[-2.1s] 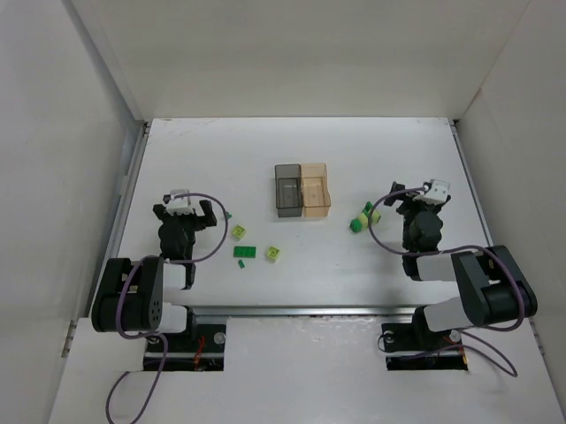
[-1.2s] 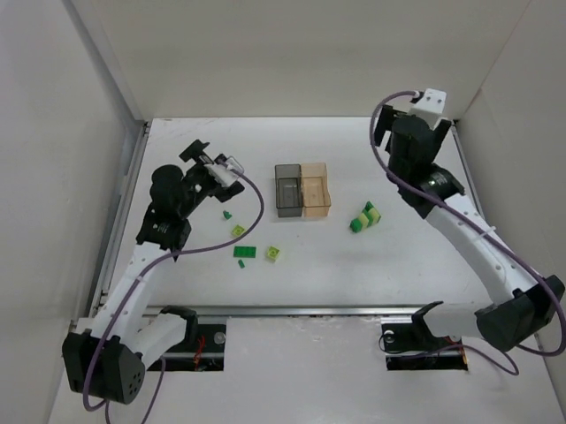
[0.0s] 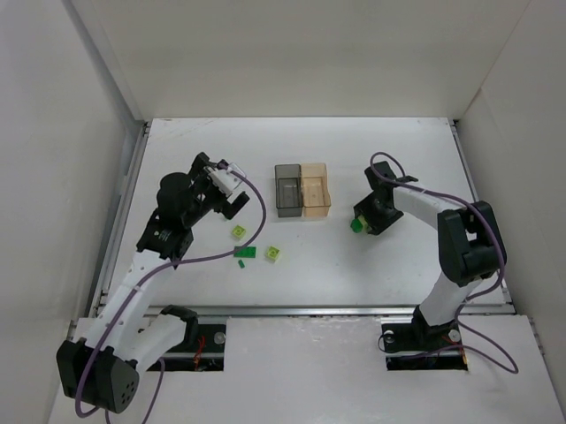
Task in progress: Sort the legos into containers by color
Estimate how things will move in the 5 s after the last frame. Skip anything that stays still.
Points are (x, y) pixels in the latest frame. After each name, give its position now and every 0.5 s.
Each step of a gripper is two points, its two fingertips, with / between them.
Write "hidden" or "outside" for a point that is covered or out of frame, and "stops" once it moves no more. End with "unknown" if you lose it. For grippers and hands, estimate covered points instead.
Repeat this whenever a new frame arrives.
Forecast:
dark green square brick: (356, 225) (348, 211) (324, 185) (317, 183) (315, 182) (314, 184) (315, 186) (313, 190) hidden hidden hidden
lime square brick: (362, 220) (364, 219) hidden (327, 182) (325, 181) (325, 184) (325, 186) (327, 188) (350, 188) (352, 208) (350, 229)
dark green rounded brick: hidden hidden (333, 173) (328, 171) (326, 171) (325, 172) (325, 175) (334, 178) (356, 177) hidden hidden
dark green flat plate: hidden hidden (340, 163) (335, 162) (333, 162) (332, 164) (332, 167) (342, 169) (363, 170) (363, 178) hidden
robot's left gripper: (218, 164)/(245, 191) (236, 181)/(252, 206) (284, 169)/(295, 200) (306, 176)/(316, 206) (308, 181)/(315, 199) (310, 178)/(317, 198) (313, 181)/(317, 192) (309, 188)/(313, 199) (291, 176)/(298, 184) (277, 183)/(296, 201) (283, 183)/(302, 203)
robot's right gripper: (359, 218)/(370, 232) (362, 215)/(370, 224) (327, 170)/(335, 180) (317, 173)/(322, 184) (317, 172)/(321, 184) (316, 175)/(320, 186) (314, 177)/(318, 189) (328, 177)/(332, 188) (351, 179)/(357, 189) (350, 204)/(357, 213) (340, 218)/(354, 236)

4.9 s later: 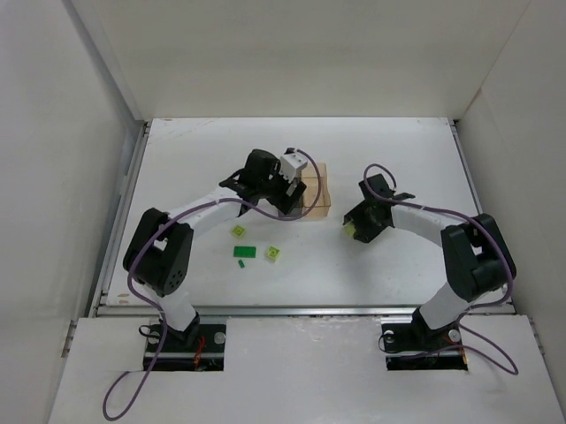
gray translucent container: (288, 190) (288, 190) (288, 190) (288, 190) (288, 190) (279, 185) (279, 185) (279, 185) (279, 186) (277, 191) (283, 191)
orange translucent container: (316, 190) (316, 190) (316, 190) (316, 190) (315, 190) (306, 192) (306, 192) (306, 192) (306, 191) (304, 188) (310, 190)
lime square brick: (350, 230) (350, 227) (350, 227) (355, 224) (354, 221) (354, 219) (353, 219) (351, 219) (352, 217) (355, 217) (356, 215)
dark green rounded brick: hidden (358, 228) (358, 228) (363, 222) (362, 220) (361, 222) (360, 221) (358, 220) (358, 218) (362, 217) (363, 215)
robot's left gripper: (280, 185)/(299, 203) (291, 181)/(306, 205) (341, 212)/(340, 243) (353, 215)/(359, 242) (351, 205)/(354, 233) (330, 205)/(335, 234) (333, 204)/(339, 233) (309, 200)/(311, 225) (303, 207)/(303, 218) (311, 207)/(312, 209) (313, 212)/(313, 214)
robot's right gripper: (346, 224)/(355, 236) (347, 217)/(368, 237) (380, 199)/(401, 221) (380, 200)/(402, 220) (376, 195)/(401, 211) (370, 211)/(389, 220) (363, 222)/(380, 231) (364, 219)/(370, 222) (363, 217)/(370, 220) (366, 216)/(373, 219) (366, 213)/(373, 215)

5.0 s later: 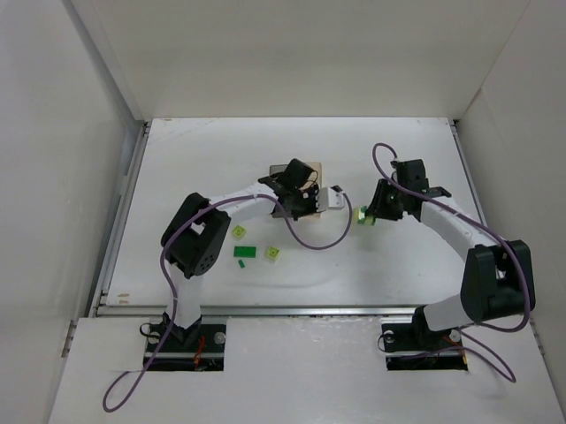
lime square brick: (356, 215) (356, 214) (350, 211) (342, 218) hidden hidden hidden hidden hidden hidden (310, 208)
dark green rounded brick: (363, 215) (362, 214) (359, 210) (353, 216) (354, 216) (354, 217) (352, 218) (349, 215) (345, 215) (348, 204) (355, 197)
lime rounded brick: (369, 218) (369, 217) (366, 214) hidden hidden hidden (360, 221) (357, 219) (353, 217) (357, 206) hidden
dark green flat plate: (374, 216) (374, 216) hidden hidden hidden hidden hidden (362, 216) (358, 215) (362, 197) (369, 191)
robot's left gripper: (313, 212)/(313, 214) (312, 205)/(312, 229) (328, 184)/(327, 219) (347, 198)/(345, 234) (346, 204)/(345, 226) (343, 213)/(342, 224) (324, 203)/(326, 213) (312, 194)/(316, 206) (318, 186)/(323, 215) (335, 185)/(337, 215) (342, 189)/(350, 202)
robot's right gripper: (366, 213)/(373, 215) (366, 212)/(373, 213) (362, 209)/(369, 210) (352, 213)/(359, 215) (351, 213)/(358, 214) (354, 213)/(361, 215) (358, 216)/(366, 218) (353, 212)/(361, 214) (349, 212)/(357, 213) (355, 203)/(362, 201) (363, 197)/(371, 197)

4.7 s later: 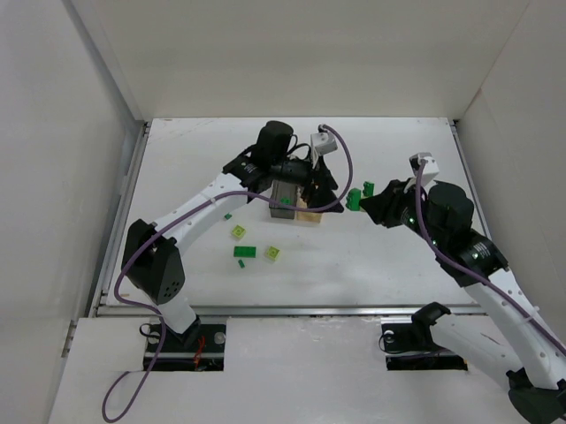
dark green rounded brick: (354, 200) (355, 194) (352, 195) (346, 198) (329, 187) hidden hidden hidden hidden hidden hidden
lime rounded brick: hidden hidden (359, 201) (360, 201) (360, 202) (354, 207) (351, 219) (348, 234) (343, 245) stops
dark green flat plate: (368, 193) (371, 189) (367, 189) (368, 191) (370, 193) hidden hidden hidden (349, 242) stops
robot's left gripper: (338, 187)/(344, 208) (345, 190)/(355, 201) (353, 192)/(358, 197) (351, 195)/(355, 199) (333, 192)/(338, 196) (289, 176)/(296, 180) (279, 180)/(297, 190) (291, 171)/(308, 185) (294, 178)/(310, 193) (297, 185)/(312, 202) (299, 188)/(313, 205)
robot's right gripper: (361, 199)/(368, 198) (362, 195)/(369, 194) (357, 195)/(364, 194) (358, 197)/(365, 197) (362, 199)/(370, 200) (353, 201)/(361, 201) (351, 212)/(358, 214) (349, 240)/(357, 242) (334, 241)/(355, 246) (344, 230)/(358, 235) (346, 230)/(353, 233)

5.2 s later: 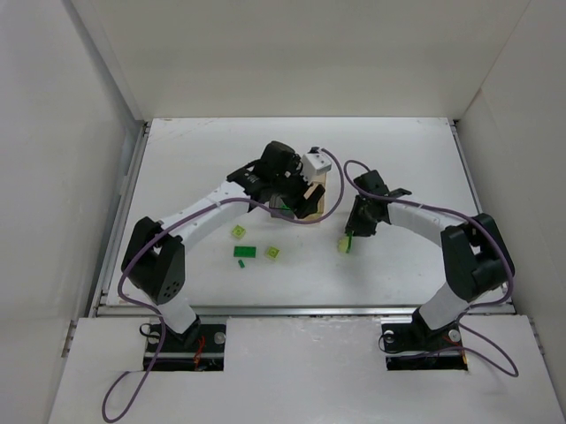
lime rounded brick: (343, 244) (343, 246) (334, 222) (337, 215) (337, 213) (336, 213) (333, 207) (326, 197) (311, 187) stops
dark green flat plate: (349, 241) (350, 243) (341, 213) (344, 210) (343, 210) (341, 210) (347, 209) (352, 205) (347, 192) (325, 180) (287, 192)
robot's left gripper: (303, 191)/(316, 210) (308, 198)/(316, 221) (320, 203)/(322, 236) (336, 202)/(342, 235) (334, 200)/(329, 231) (335, 211)/(333, 222) (331, 208)/(330, 220) (323, 190)/(325, 199) (313, 184)/(322, 207) (244, 142)/(268, 156) (214, 195)/(239, 203)
robot's right gripper: (347, 231)/(353, 233) (348, 233)/(350, 234) (339, 205)/(341, 206) (345, 195)/(348, 197) (341, 198)/(343, 199) (338, 197)/(340, 198) (343, 196)/(345, 197) (353, 192)/(356, 193) (351, 180)/(354, 181) (317, 160)/(319, 160) (280, 176)/(293, 179)

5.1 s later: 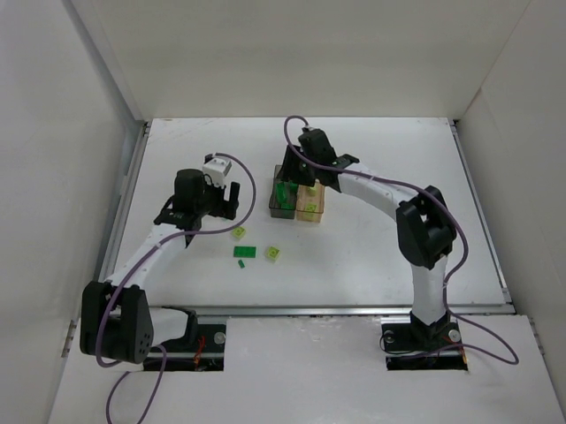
robot's left gripper: (213, 194)/(237, 203) (220, 206)/(234, 215) (223, 209)/(233, 214) (226, 212)/(230, 214) (280, 161)/(283, 164) (284, 174)/(298, 189) (254, 178)/(267, 191) (224, 218)/(243, 235) (233, 228)/(242, 235) (256, 183)/(263, 189) (313, 187)/(318, 192)
robot's right gripper: (278, 177)/(292, 180) (284, 159)/(300, 161) (295, 173)/(311, 175) (297, 174)/(313, 175) (321, 178)/(339, 181) (338, 180)/(356, 184) (343, 187)/(361, 192) (318, 215)/(340, 214) (318, 218)/(340, 217) (326, 212)/(349, 215) (341, 206)/(365, 212)

